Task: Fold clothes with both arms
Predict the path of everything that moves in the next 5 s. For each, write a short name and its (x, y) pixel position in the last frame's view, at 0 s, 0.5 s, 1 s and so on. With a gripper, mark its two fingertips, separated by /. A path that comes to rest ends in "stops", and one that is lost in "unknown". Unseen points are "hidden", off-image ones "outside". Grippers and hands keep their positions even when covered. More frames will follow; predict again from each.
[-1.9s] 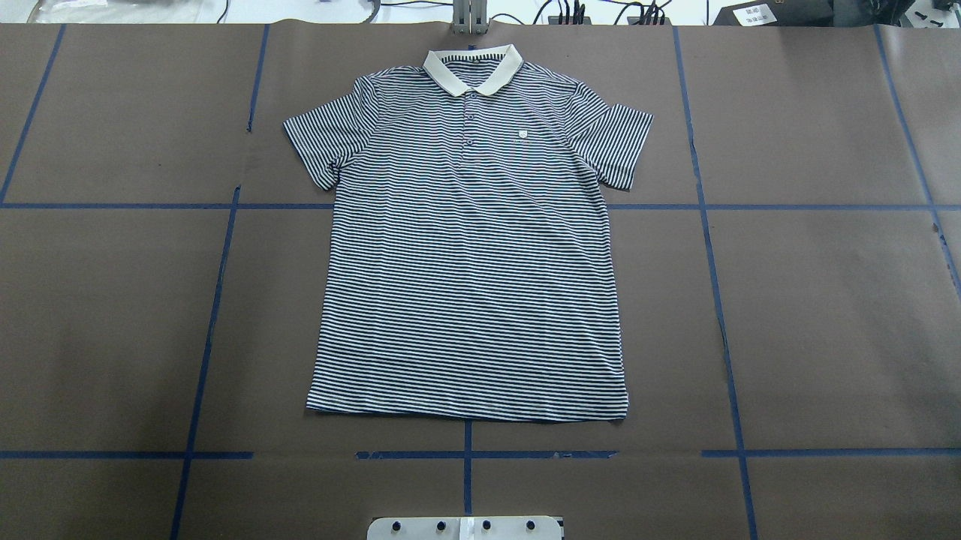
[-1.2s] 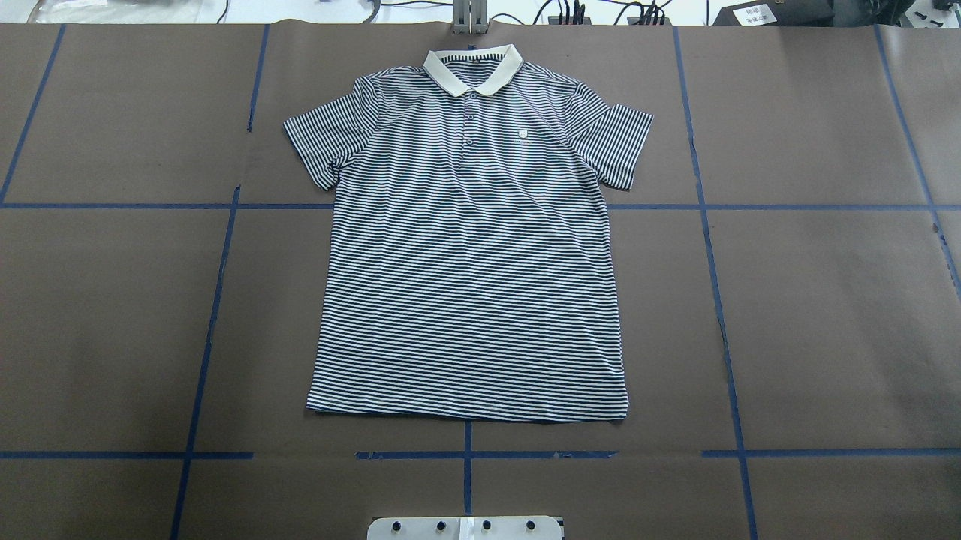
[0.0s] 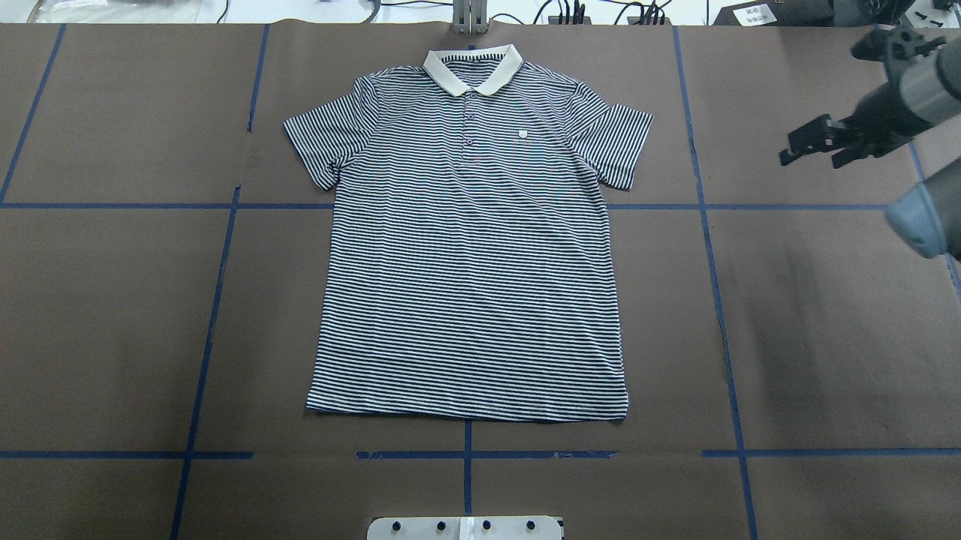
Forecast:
robot's left gripper: outside outside outside outside outside outside outside outside outside outside (43, 100)/(87, 104)
robot's right gripper: (790, 160)/(839, 162) (669, 111)/(716, 119) (647, 103)/(685, 111) (635, 118)/(668, 124) (642, 121)/(649, 122) (627, 120)/(627, 120) (571, 139)/(571, 139) (549, 122)/(550, 122) (538, 109)/(556, 112) (555, 105)/(605, 110) (606, 130)/(658, 138)

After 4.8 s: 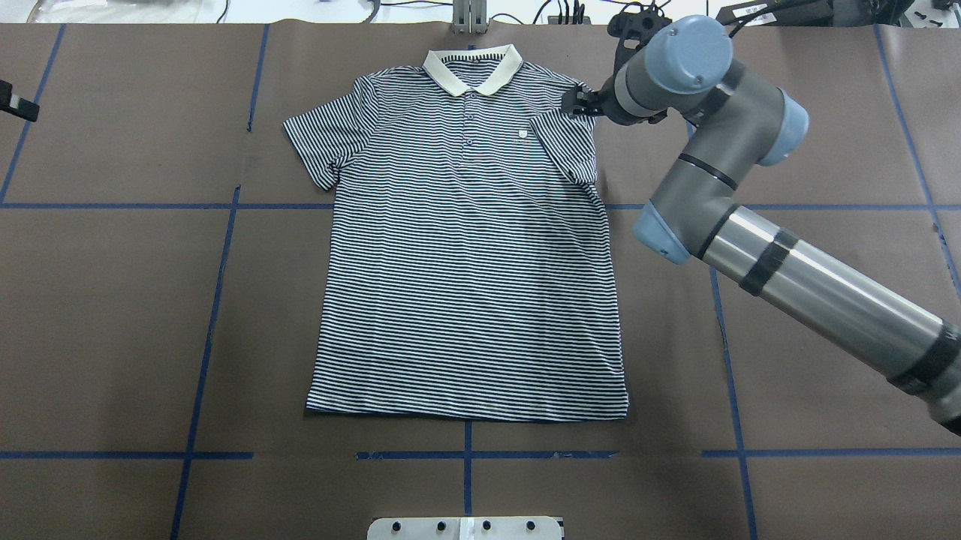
robot's left gripper: (10, 108)/(56, 111) (146, 98)/(193, 104) (236, 99)/(281, 106) (262, 105)/(300, 111) (273, 112)/(301, 116) (281, 119)/(305, 124) (298, 124)/(299, 124) (332, 107)/(332, 107) (384, 112)/(385, 112) (378, 100)/(378, 100) (379, 99)/(382, 99)
robot's right gripper: (588, 121)/(639, 128) (640, 147)/(694, 156) (644, 170)/(697, 176) (636, 169)/(689, 174) stops

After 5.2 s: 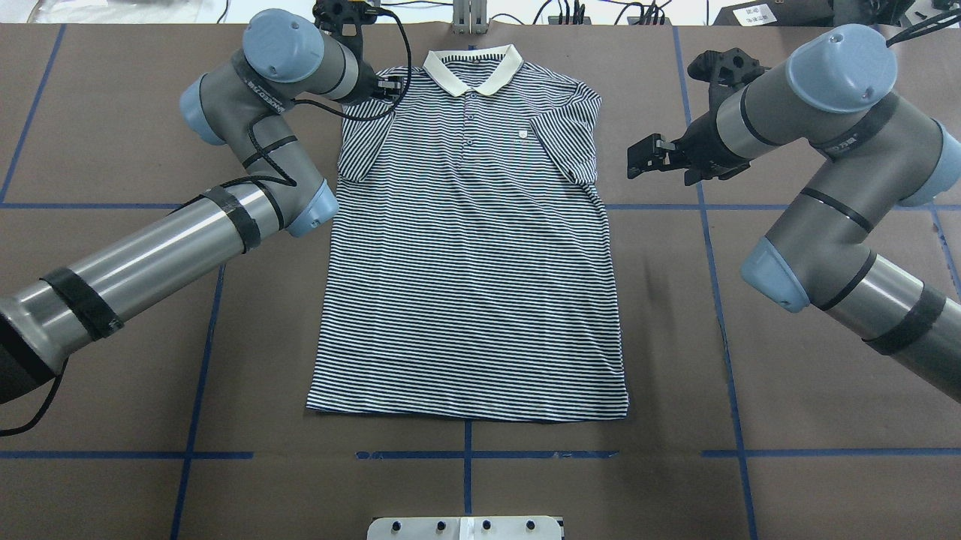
robot's left gripper: (375, 96)/(393, 97) (372, 116)/(401, 116) (333, 166)/(368, 166) (322, 176)/(361, 171) (318, 178)/(357, 173) (317, 179)/(355, 174) (311, 182)/(350, 177) (305, 206)/(346, 197) (300, 320)/(347, 307) (294, 375)/(339, 363) (304, 400)/(341, 392)
robot's right gripper: (632, 172)/(685, 179) (579, 204)/(632, 222) (546, 318)/(595, 345) (595, 385)/(636, 411) (607, 406)/(637, 426) (616, 409)/(631, 420) (627, 413)/(630, 414) (632, 410)/(633, 411) stops

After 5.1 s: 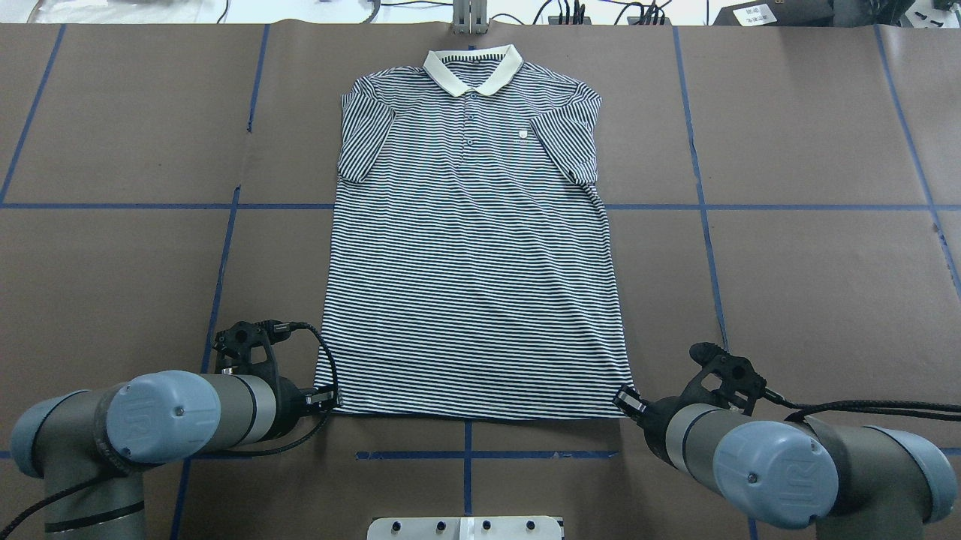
striped polo shirt: (471, 243) (476, 271) (481, 299) (481, 296) (478, 267) (474, 237) (471, 223) stops
robot's left gripper: (306, 404)/(341, 396) (324, 407)/(325, 407) (331, 431)/(332, 431) (328, 520)/(329, 520) (342, 366)/(343, 365) (328, 226)/(329, 225) (315, 179)/(316, 179) (326, 169)/(326, 169) (327, 166)/(328, 166) (325, 165)/(329, 163) (314, 174)/(322, 171)
robot's right gripper: (635, 411)/(636, 412) (635, 411)/(635, 412) (644, 430)/(644, 431) (665, 470)/(666, 471) (632, 338)/(632, 338) (603, 203)/(603, 204) (604, 138)/(604, 138) (593, 130)/(594, 130) (583, 138)/(593, 142) (588, 158)/(606, 167) (588, 231)/(618, 247)

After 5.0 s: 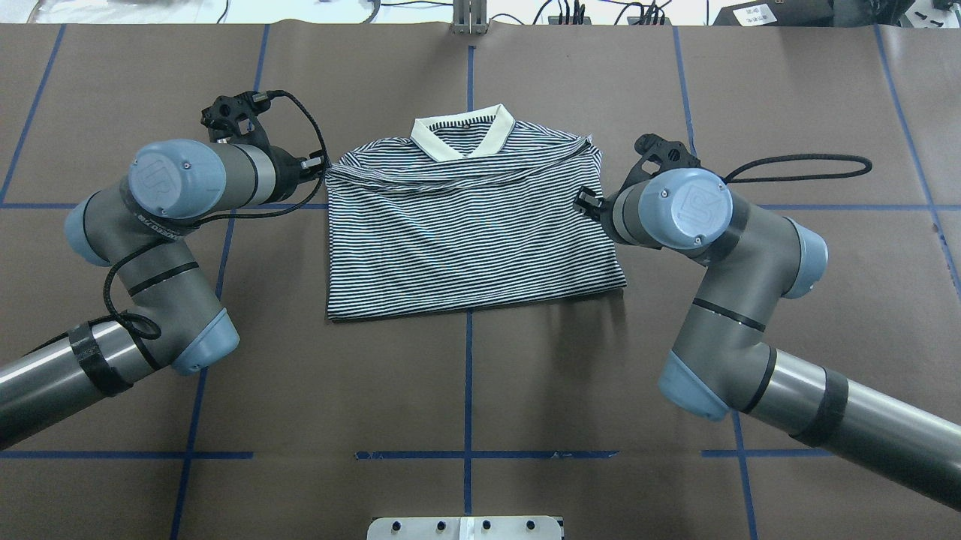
striped polo shirt: (470, 220) (470, 220) (470, 220) (470, 220) (470, 220) (513, 267) (549, 337) stops
robot's left gripper: (314, 174)/(322, 171) (315, 174)/(323, 171) (315, 172)/(323, 169) (313, 172)/(321, 168) (312, 172)/(320, 169) (313, 172)/(322, 169) (314, 176)/(324, 172) (349, 224)/(360, 219) (384, 330)/(402, 321) (371, 355)/(394, 346) (367, 356)/(389, 347)
robot's right gripper: (588, 226)/(618, 242) (605, 255)/(636, 273) (608, 271)/(636, 289) (609, 281)/(628, 293) (622, 284)/(622, 285) (660, 355)/(661, 355) (677, 505)/(682, 507) (670, 441)/(712, 468) (682, 336)/(733, 374) (669, 316)/(719, 354) (666, 314)/(715, 352)

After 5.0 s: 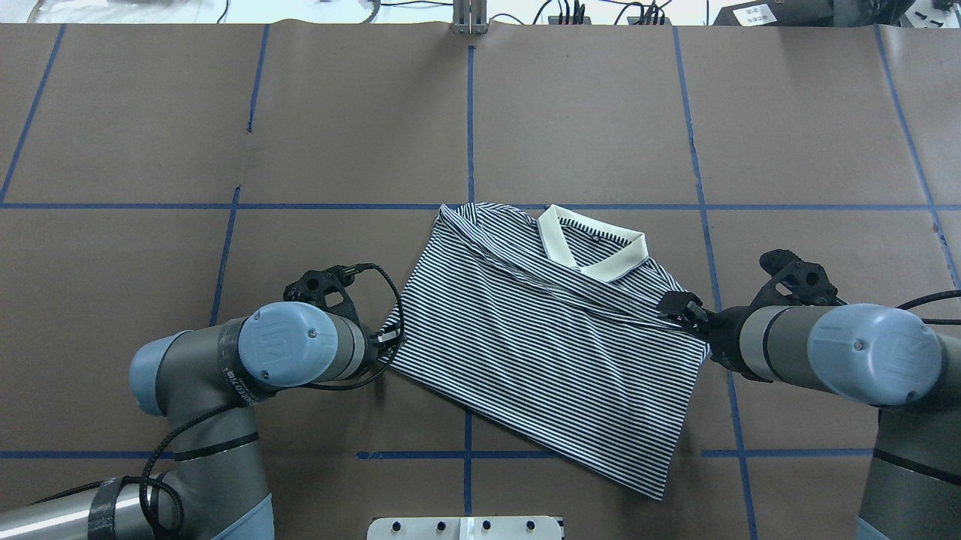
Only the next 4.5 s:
striped polo shirt: (551, 341) (551, 341) (548, 339) (535, 334) (489, 306) (441, 262) (419, 234) stops
robot's left gripper: (368, 356)/(390, 347) (366, 354)/(383, 347) (368, 339)/(368, 339) (351, 310)/(352, 310) (325, 233)/(325, 233) (340, 129)/(341, 129) (327, 89)/(329, 88) (307, 85)/(319, 82) (289, 94)/(302, 91) (282, 99)/(295, 96)
robot's right gripper: (666, 314)/(715, 352) (666, 313)/(715, 351) (667, 314)/(716, 351) (664, 311)/(713, 349) (664, 303)/(713, 342) (669, 293)/(717, 333) (668, 280)/(715, 321) (593, 258)/(638, 299) (502, 276)/(559, 298) (474, 323)/(532, 312)

